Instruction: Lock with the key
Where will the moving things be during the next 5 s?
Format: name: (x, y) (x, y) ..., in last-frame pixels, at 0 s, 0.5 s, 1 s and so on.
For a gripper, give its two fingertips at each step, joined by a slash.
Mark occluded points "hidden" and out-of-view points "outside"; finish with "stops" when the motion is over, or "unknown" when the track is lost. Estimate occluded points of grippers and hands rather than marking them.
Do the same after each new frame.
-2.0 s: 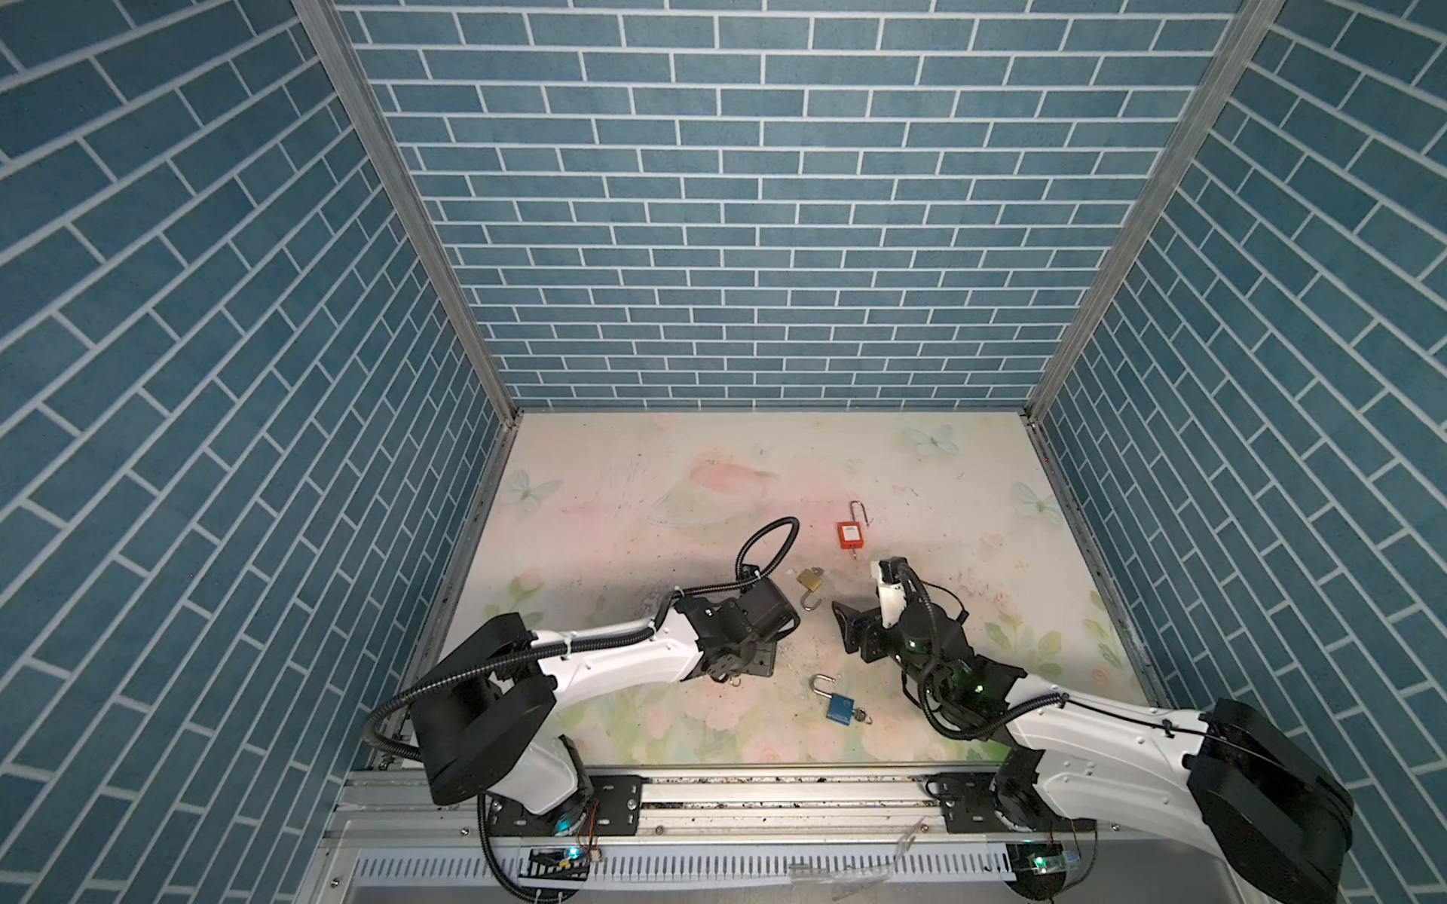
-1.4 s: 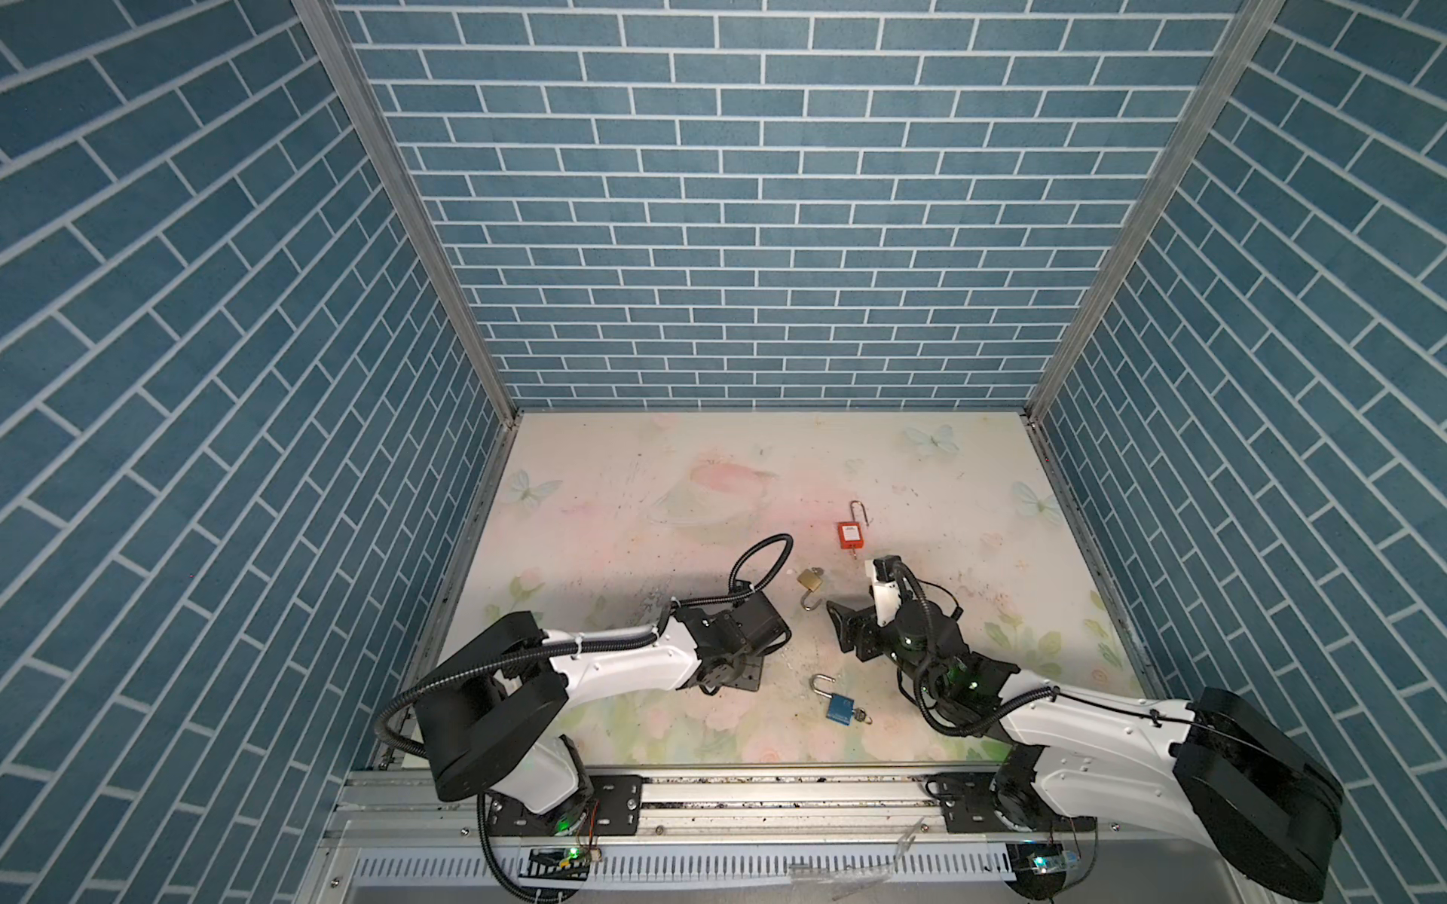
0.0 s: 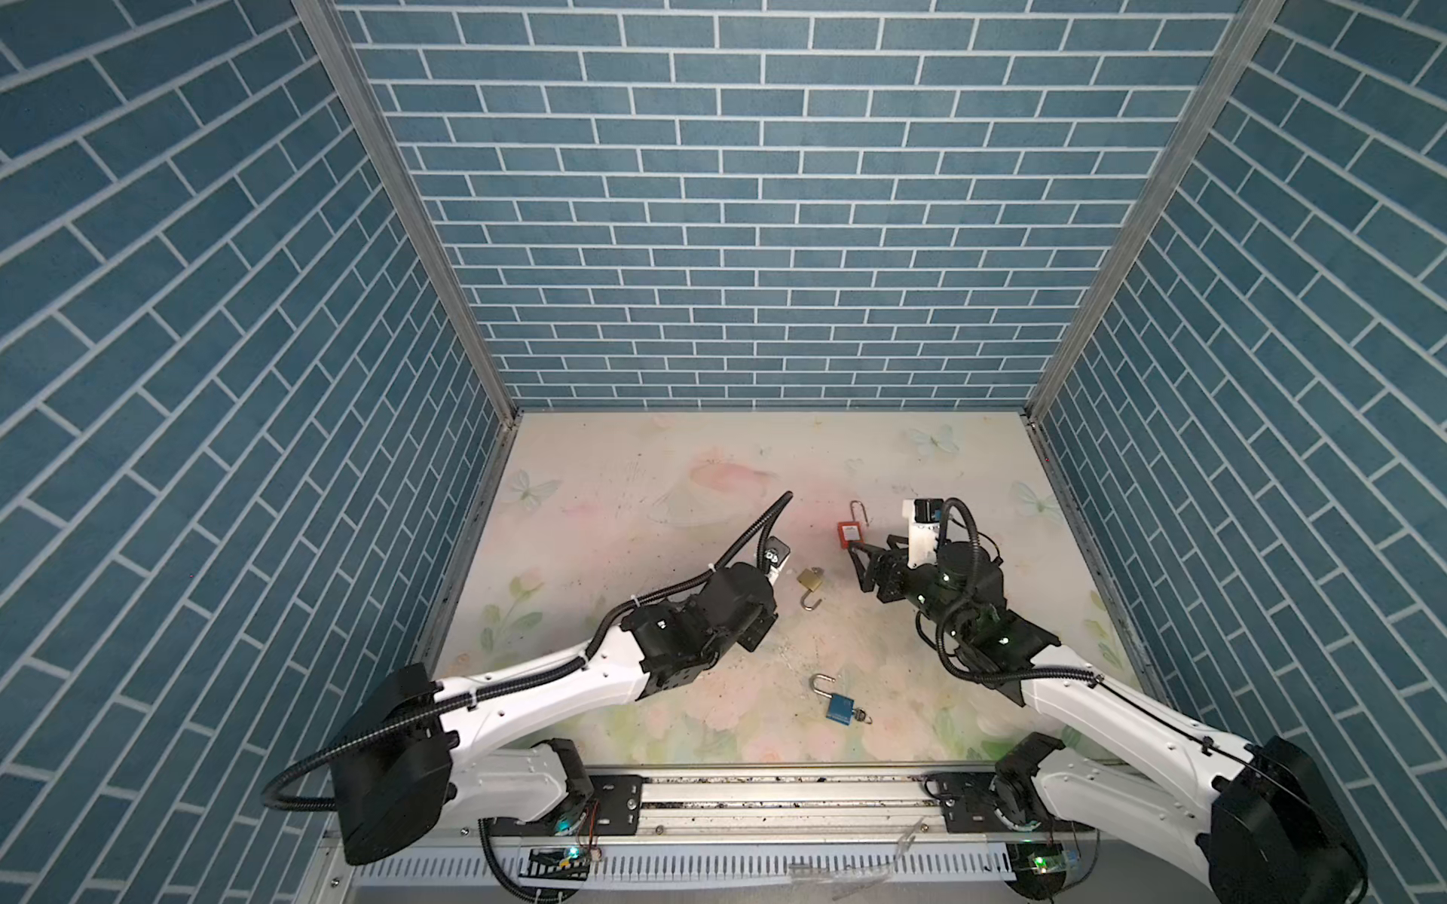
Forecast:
robot's left gripper: (753, 580)/(769, 593) (760, 629)/(765, 650) (767, 631)/(770, 652) (769, 626)/(772, 647) (775, 632)/(778, 654) (776, 632)/(778, 654) (775, 631)/(778, 652) (764, 606)/(770, 626) (755, 599)/(761, 619) stops
robot's right gripper: (849, 544)/(886, 540) (820, 570)/(847, 552) (780, 602)/(801, 580) (788, 616)/(806, 598) (801, 632)/(813, 610) (795, 635)/(800, 624) (795, 632)/(796, 629) (783, 609)/(784, 608) (773, 603)/(773, 602) stops

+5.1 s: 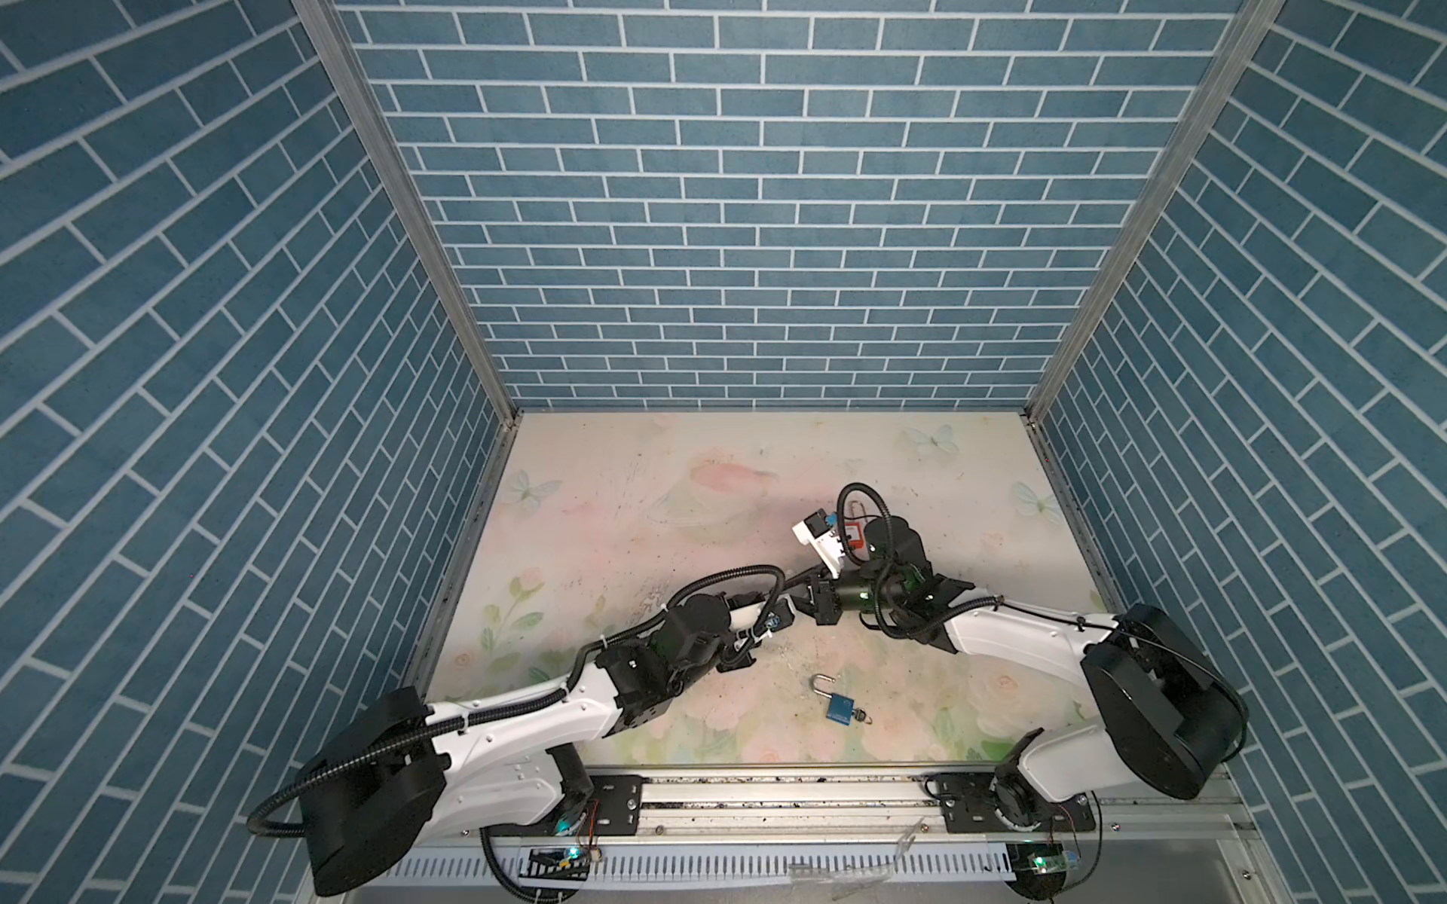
small black padlock: hidden hidden hidden (755, 565) (745, 563) (733, 560) (723, 558) (719, 556) (710, 552) (694, 530) (685, 508)
small silver key with ring: hidden hidden hidden hidden hidden hidden (737, 575) (733, 573) (727, 573) (735, 579) (762, 602)
robot's left gripper: (759, 594)/(768, 613) (758, 594)/(767, 613) (766, 588)/(776, 606) (753, 571)/(770, 584) (731, 560)/(742, 554) (727, 564)/(733, 553) (724, 567)/(730, 556) (722, 567)/(728, 556) (719, 566)/(724, 554) (679, 538)/(684, 526) (717, 581)/(733, 575)
robot's right gripper: (770, 598)/(771, 597) (767, 599)/(768, 598) (782, 587)/(783, 586) (812, 577)/(822, 559) (783, 607)/(797, 587) (756, 590)/(768, 575) (737, 581)/(748, 567) (733, 580)/(738, 574) (730, 576)/(731, 575) (741, 597)/(741, 596) (768, 600)/(769, 600)

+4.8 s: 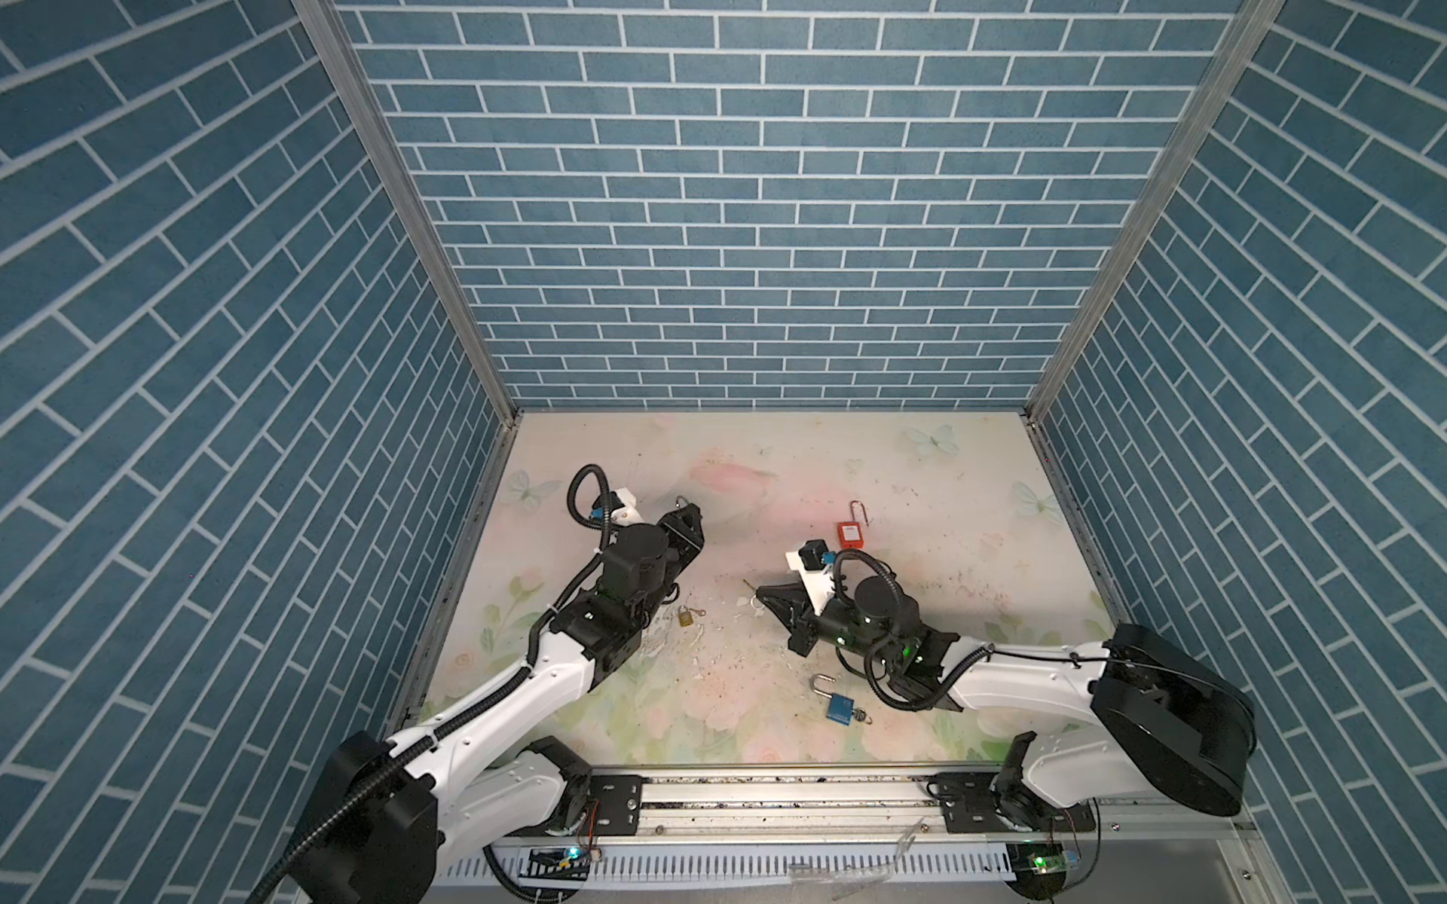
small black padlock: (685, 508) hidden hidden hidden (726, 680) stops
small silver key with ring: (751, 588) (775, 619) (782, 633) (781, 635) (779, 639) (770, 649) (764, 655) hidden (744, 680) stops
robot's left gripper: (686, 520)/(697, 509) (726, 654)/(744, 652) (719, 683)/(738, 683) (712, 680)/(742, 682) (667, 618)/(718, 613) (629, 609)/(676, 592) (637, 600)/(683, 585) (637, 602)/(684, 587) (634, 605)/(681, 590) (631, 586)/(679, 575) (703, 567)/(754, 573)
robot's right gripper: (758, 593)/(758, 593) (783, 624)/(783, 624) (788, 638)/(789, 638) (788, 642)/(788, 642) (787, 642)/(787, 641) (768, 645)/(769, 645) (761, 662)/(762, 661) (739, 673)/(739, 671) (740, 687)/(750, 665) (754, 581)/(781, 559) (857, 547)/(889, 549)

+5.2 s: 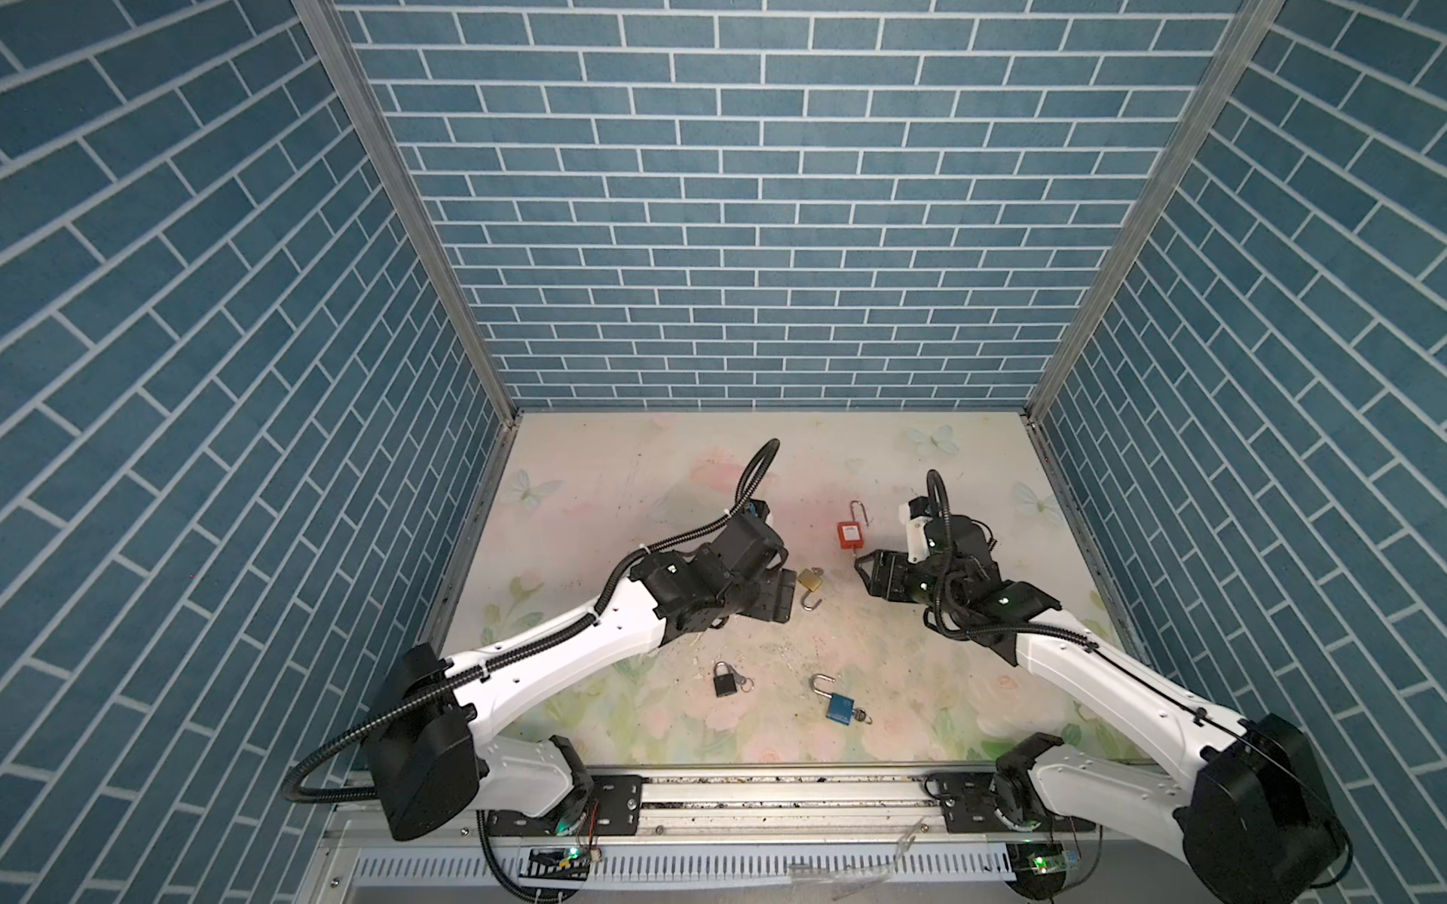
robot's left gripper: (740, 577)/(791, 588) (717, 586)/(767, 594) (690, 588)/(739, 592) (684, 587)/(733, 591) (691, 587)/(740, 588) (772, 567)/(816, 588) (804, 560)/(827, 600) (810, 552)/(824, 584) (806, 563)/(820, 594) (809, 568)/(820, 593) (810, 576)/(819, 597)
robot's right gripper: (856, 564)/(889, 568) (813, 590)/(843, 592) (768, 608)/(798, 607) (762, 578)/(792, 577) (777, 555)/(804, 553) (844, 586)/(875, 588) (883, 608)/(916, 616) stops

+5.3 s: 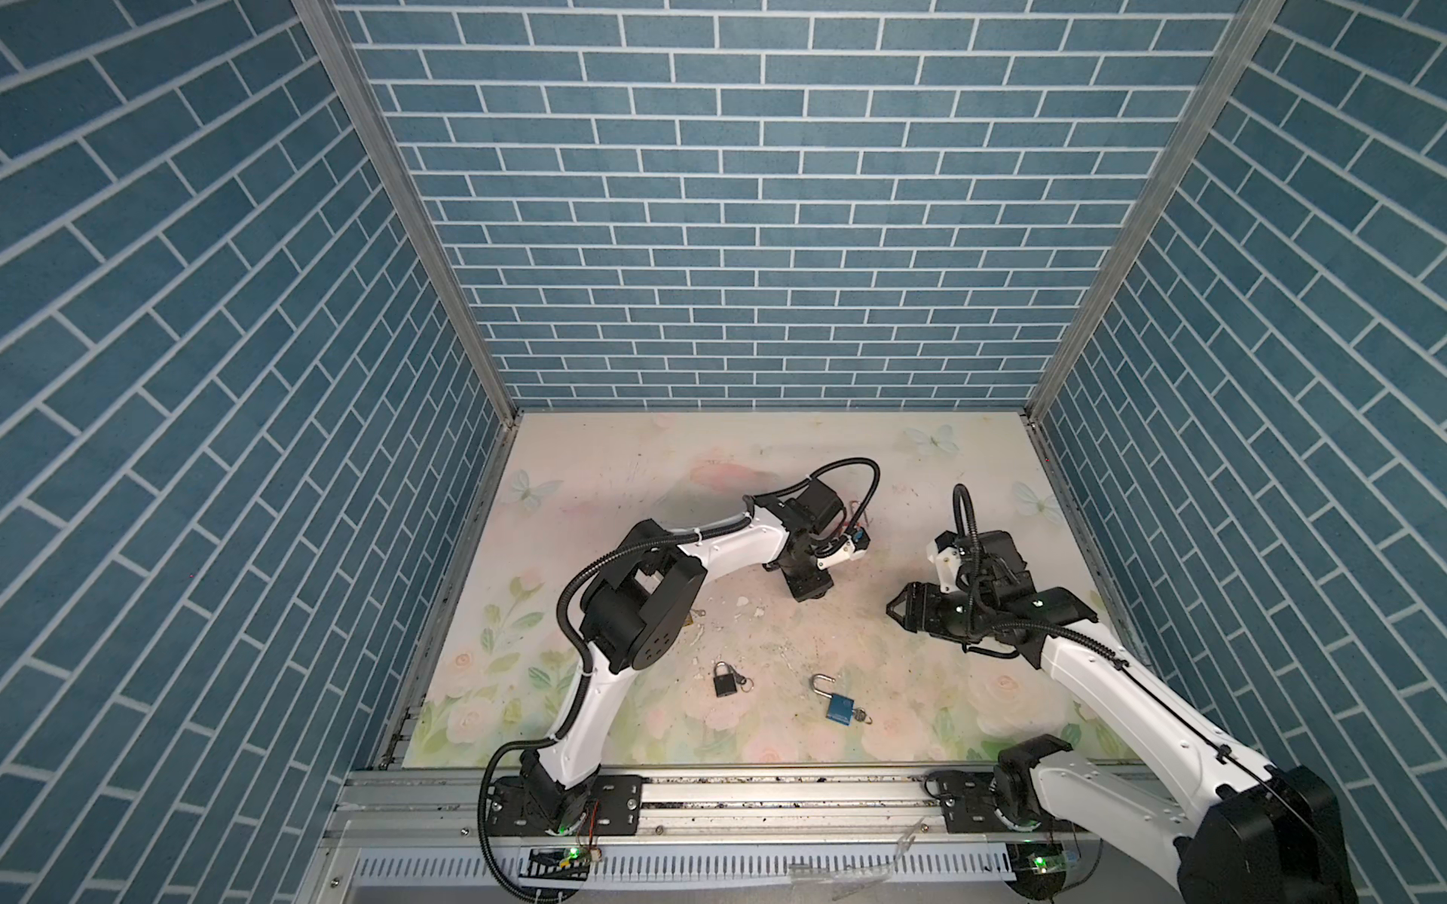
robot's left gripper: (810, 575)/(819, 596) (810, 571)/(823, 594) (809, 572)/(818, 588) (801, 584)/(810, 602) (807, 611)/(810, 634) (820, 605)/(820, 629) (823, 601)/(823, 625) stops
robot's right gripper: (889, 609)/(920, 618) (889, 609)/(921, 617) (887, 608)/(919, 616) (886, 563)/(914, 566) (890, 532)/(920, 534) (853, 564)/(876, 560) (841, 592)/(863, 587) (850, 589)/(873, 584) (847, 601)/(861, 596) (844, 600)/(854, 597) (846, 598)/(849, 598)

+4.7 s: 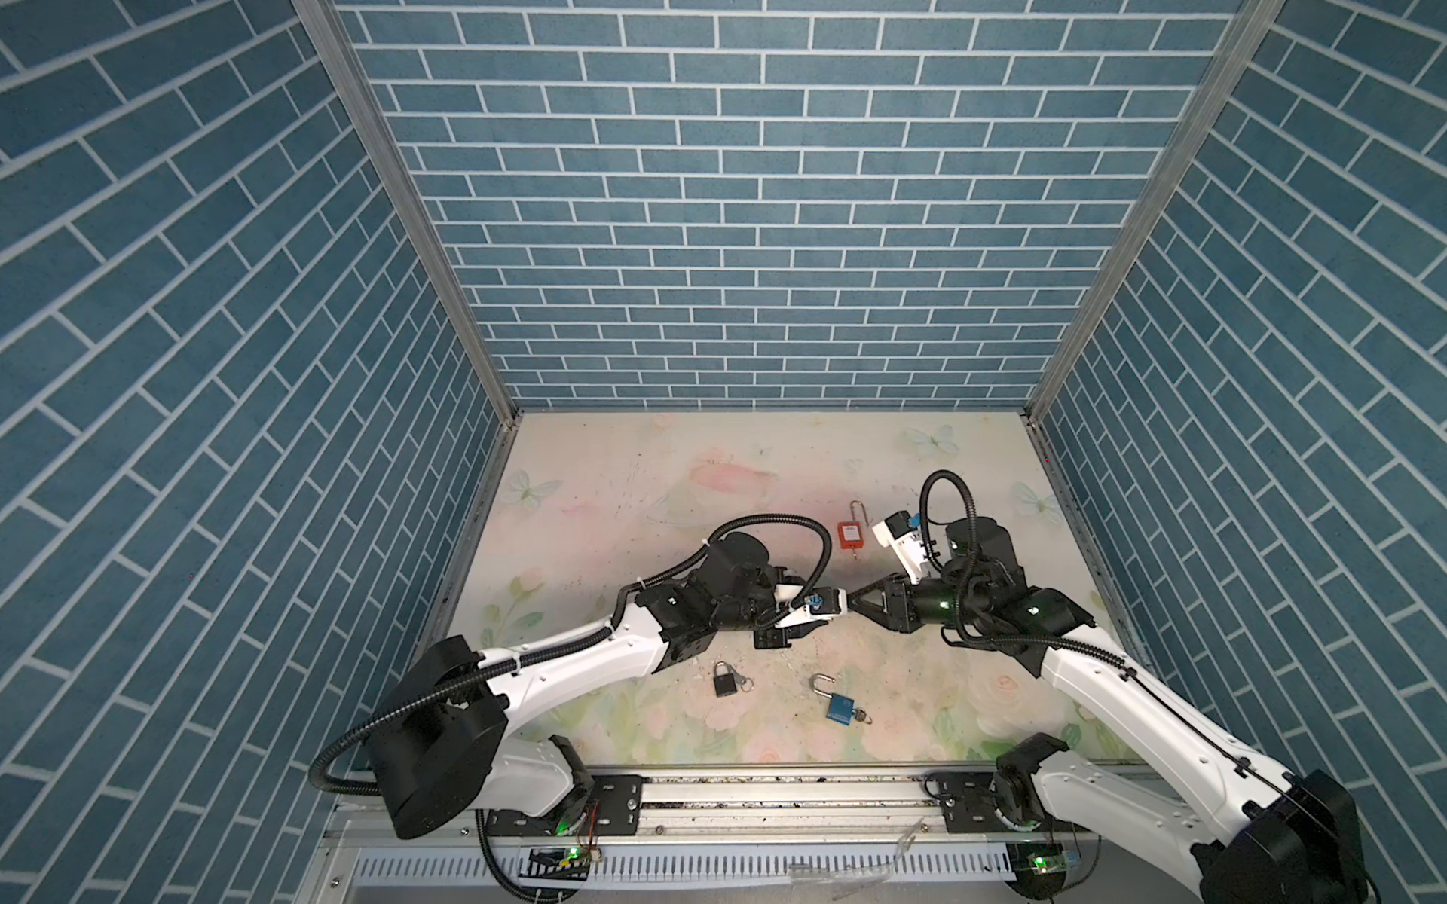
large brass padlock: (825, 603) (827, 599) (828, 595) (829, 587) (829, 581) (825, 574) (821, 567) (809, 557) (770, 538) (730, 542) (712, 558)
robot's left gripper: (823, 597)/(825, 621) (823, 589)/(825, 613) (819, 575)/(823, 598) (818, 576)/(823, 598) (816, 573)/(823, 595) (809, 570)/(817, 591) (805, 568)/(813, 588) (804, 544)/(817, 563) (772, 538)/(790, 546) (724, 554)/(732, 543) (721, 563)/(722, 548)
robot's right gripper: (845, 600)/(852, 598) (845, 595)/(846, 595) (840, 583)/(841, 583) (834, 581)/(836, 580) (830, 578)/(831, 578) (823, 577)/(824, 577) (815, 576)/(816, 575) (810, 556)/(820, 553) (850, 554)/(863, 540) (790, 585)/(805, 574) (744, 561)/(758, 552)

